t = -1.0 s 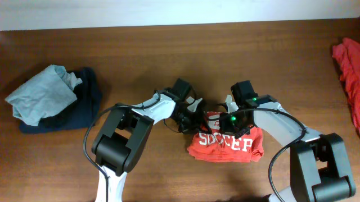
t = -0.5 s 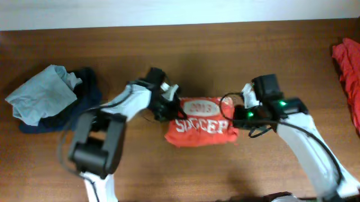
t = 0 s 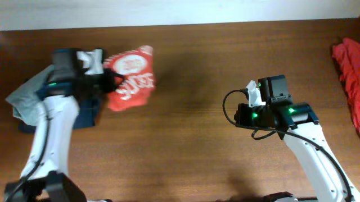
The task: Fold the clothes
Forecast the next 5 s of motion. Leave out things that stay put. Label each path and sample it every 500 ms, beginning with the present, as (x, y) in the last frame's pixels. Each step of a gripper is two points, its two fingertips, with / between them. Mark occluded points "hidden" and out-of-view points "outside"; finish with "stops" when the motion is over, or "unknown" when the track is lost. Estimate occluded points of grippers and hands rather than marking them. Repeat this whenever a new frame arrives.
red soccer T-shirt: (129, 79) (46, 87) (42, 93) (38, 97) stops
robot's left gripper: (121, 80)/(123, 79) (40, 92)/(41, 90) (28, 104)/(35, 95) outside (43, 85)/(43, 85) (79, 93)/(79, 93) (60, 59)/(70, 57) (61, 58)/(98, 74) stops
robot's right gripper: (235, 117)/(236, 117) (235, 116)/(236, 116) (235, 117)/(236, 117) (235, 117)/(237, 118) (235, 116)/(236, 116) (235, 118)/(237, 118) (235, 115)/(237, 116) (247, 94)/(278, 85) (247, 105)/(278, 96) (256, 108)/(288, 104) (244, 134)/(271, 131)

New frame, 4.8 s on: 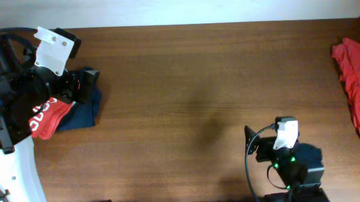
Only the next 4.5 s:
robot's left gripper: (62, 58)/(98, 74) (62, 58)/(98, 74) (62, 58)/(98, 74) (62, 60)/(99, 76) (56, 89)/(100, 106) (81, 122)/(116, 128) (92, 135)/(123, 139) stops
robot's right gripper: (246, 127)/(274, 125) (241, 139)/(266, 135) stops

